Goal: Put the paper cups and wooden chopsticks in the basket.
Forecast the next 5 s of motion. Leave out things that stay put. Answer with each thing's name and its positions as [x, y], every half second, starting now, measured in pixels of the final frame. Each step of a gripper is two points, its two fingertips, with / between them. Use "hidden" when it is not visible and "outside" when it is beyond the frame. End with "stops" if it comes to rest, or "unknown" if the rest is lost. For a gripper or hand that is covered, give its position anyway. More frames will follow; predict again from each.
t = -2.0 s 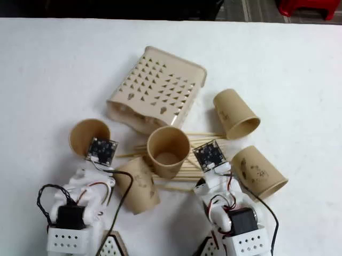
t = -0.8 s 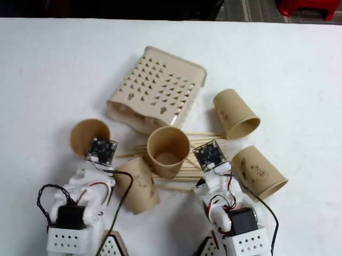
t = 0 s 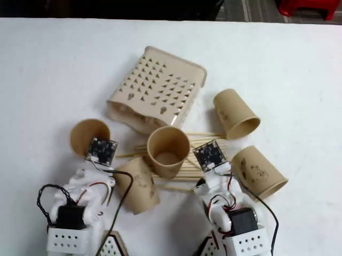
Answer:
beige plastic basket: [157, 90] [157, 90] [157, 90] [157, 90] [157, 90] [157, 90] [157, 89] [159, 87] [164, 88] [168, 89] [174, 82]
brown paper cup: [236, 114] [236, 114] [236, 114] [236, 114] [236, 114] [236, 114] [236, 114] [236, 114] [237, 114] [237, 115] [243, 118]
brown paper cup: [91, 141] [91, 141] [91, 139] [91, 138] [91, 137] [90, 137] [89, 136] [89, 136] [90, 134] stops
brown paper cup: [137, 185] [137, 185] [138, 185] [138, 185] [134, 187] [128, 190] [123, 193] stops
left gripper: [102, 163]/[110, 165] [102, 163]/[110, 165] [98, 160]/[106, 163] [95, 158]/[103, 160] [95, 158]/[103, 160] [95, 157]/[103, 159] stops
right gripper: [202, 165]/[209, 162] [202, 165]/[209, 162] [212, 158]/[221, 155] [221, 150]/[232, 148] [206, 126]/[224, 114] [163, 111]/[184, 90] [150, 116]/[162, 94] [154, 111]/[160, 100] [164, 103]/[169, 94] [173, 95]/[178, 87] [185, 87]/[191, 80]

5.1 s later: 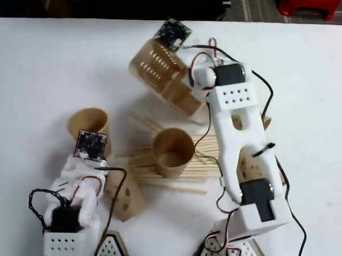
beige plastic basket: [175, 81] [191, 73] [198, 68] [192, 70] [180, 78] [174, 83] [174, 81] [174, 78] stops
right gripper: [187, 85]/[193, 79] [185, 77]/[191, 71] [175, 73]/[181, 68] [167, 76]/[173, 70] [156, 85]/[161, 78] [162, 98]/[168, 88] [193, 111]/[205, 98] [224, 124]/[241, 107] [248, 162]/[262, 142] [255, 183]/[265, 165] [252, 184]/[260, 170]

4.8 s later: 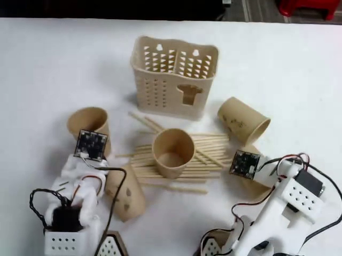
brown paper cup: [258, 173] [253, 171] [247, 169] [239, 157] [227, 131] [214, 104] [202, 80] [189, 56] [194, 43] [194, 50] [194, 68]
right gripper: [253, 187]/[262, 172] [250, 180]/[258, 168] [247, 172]/[253, 164] [242, 157]/[248, 151] [235, 131]/[242, 126] [227, 105]/[236, 101] [217, 78]/[226, 74] [206, 49]/[215, 47] [213, 35]/[223, 33] [212, 39]/[222, 37] [215, 56]/[240, 53]

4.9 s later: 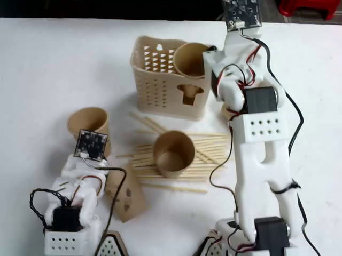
brown paper cup: [247, 117] [247, 117] [247, 117] [246, 115] [243, 108] [255, 103] [241, 82] [227, 61] [214, 48] [207, 48] [205, 52]
right gripper: [211, 49]/[236, 45] [232, 86]/[258, 84] [248, 118]/[274, 117] [247, 125]/[267, 124] [246, 115]/[255, 114] [251, 102]/[259, 99] [239, 84]/[247, 80] [227, 65]/[234, 60] [216, 53]/[224, 47] [210, 50]/[217, 44] [197, 47]/[209, 35]

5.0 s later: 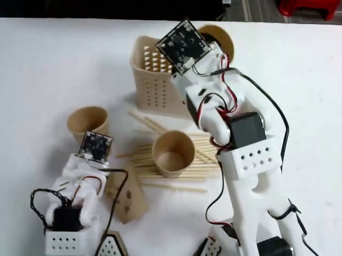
brown paper cup: [205, 52] [201, 57] [197, 62] [194, 65] [194, 65] [194, 65] [194, 65] [194, 65] hidden [194, 65] [194, 65]
brown paper cup: [174, 154] [174, 154] [174, 154] [174, 156] [175, 159] [175, 163] [177, 156] [176, 129] [182, 86] [185, 52] [188, 48]
right gripper: [197, 47]/[209, 35] [192, 68]/[208, 54] [188, 89]/[207, 72] [184, 109]/[203, 93] [181, 129]/[195, 117] [179, 149]/[187, 142] [182, 146]/[189, 140] [186, 118]/[193, 112] [197, 77]/[204, 71] [201, 45]/[209, 40] [200, 42]/[212, 37]

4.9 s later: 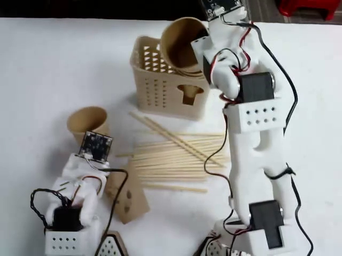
brown paper cup: [186, 46] [191, 54] [194, 60] stops
brown paper cup: [90, 133] [89, 130] [89, 125] [89, 114] stops
brown paper cup: [125, 194] [125, 194] [125, 194] [125, 194] [125, 194] [125, 194] [125, 194] [141, 213] [154, 230] stops
left gripper: [95, 155]/[103, 157] [88, 154]/[96, 156] [81, 154]/[89, 155] [70, 155]/[78, 155] [44, 163]/[51, 161] [36, 165]/[44, 163] [36, 165]/[43, 163] [36, 165]/[43, 163] [36, 165]/[43, 163] [37, 164]/[45, 162] [39, 164]/[46, 162]
right gripper: [202, 36]/[211, 33] [196, 58]/[214, 50] [187, 84]/[212, 71] [156, 136]/[175, 117] [130, 173]/[145, 150] [110, 185]/[122, 166] [109, 190]/[120, 172] [118, 186]/[128, 169] [137, 164]/[147, 147] [163, 167]/[171, 148] [187, 199]/[186, 179]

